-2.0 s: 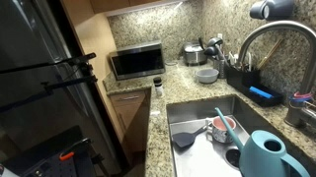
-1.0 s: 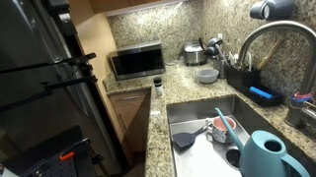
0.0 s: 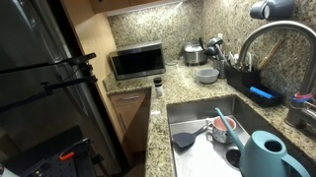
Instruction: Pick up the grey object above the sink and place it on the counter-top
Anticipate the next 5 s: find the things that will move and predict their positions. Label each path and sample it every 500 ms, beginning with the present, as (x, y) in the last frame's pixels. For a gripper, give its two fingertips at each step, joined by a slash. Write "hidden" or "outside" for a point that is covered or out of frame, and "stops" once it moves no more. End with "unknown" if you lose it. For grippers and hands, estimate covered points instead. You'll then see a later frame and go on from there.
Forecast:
gripper: outside outside outside outside outside/(133, 13) (164, 6)/(147, 20) (180, 4)/(161, 19) (197, 7)/(176, 22) (212, 4)/(189, 20) (215, 9)/(192, 24) (233, 19)/(209, 33)

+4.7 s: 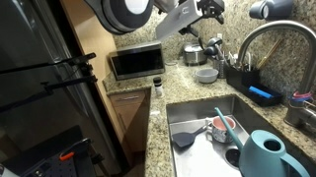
grey cylindrical dispenser: (274, 9) (274, 9) (274, 9) (274, 9) (274, 9) (274, 9) (274, 9) (275, 9) (280, 8) (279, 8) (276, 9)
gripper: (223, 20)/(199, 33) (240, 14)/(216, 29) (248, 13)/(225, 27) outside/(233, 10) outside/(245, 3) outside/(252, 16) (275, 7)/(250, 22) (270, 2)/(247, 16) (276, 3)/(253, 16) outside/(251, 13) outside/(247, 10)

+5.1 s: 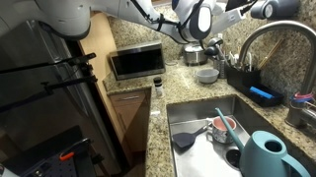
gripper: outside/(246, 9) outside outside outside outside outside outside outside outside outside outside

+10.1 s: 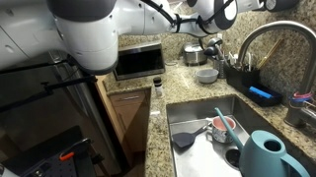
grey cylindrical dispenser: (278, 2) (278, 3) (276, 4) (270, 1) (262, 8) (254, 17) (253, 26) (252, 37) (250, 41) (243, 33) (238, 28)
gripper: outside outside outside outside outside outside/(238, 0) (239, 16)/(236, 19) (234, 33)/(231, 36) (230, 30)/(227, 33) (221, 14)/(218, 17) (222, 17)/(219, 20)

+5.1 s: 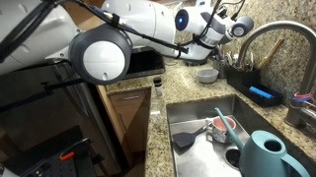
grey cylindrical dispenser: (238, 28) (233, 30) (218, 28) (211, 29) (206, 31) (207, 29) (203, 21) (202, 22) (198, 26) (193, 33) (190, 40)
gripper: (222, 17)/(219, 20) (217, 19)/(215, 22) (203, 19)/(201, 22) (196, 22)/(195, 25) (191, 27)/(189, 29) (190, 25)/(189, 28) (187, 18)/(186, 21) (187, 18)/(185, 21) (183, 22)/(182, 25) (177, 29)/(176, 32) (176, 37)/(174, 40)

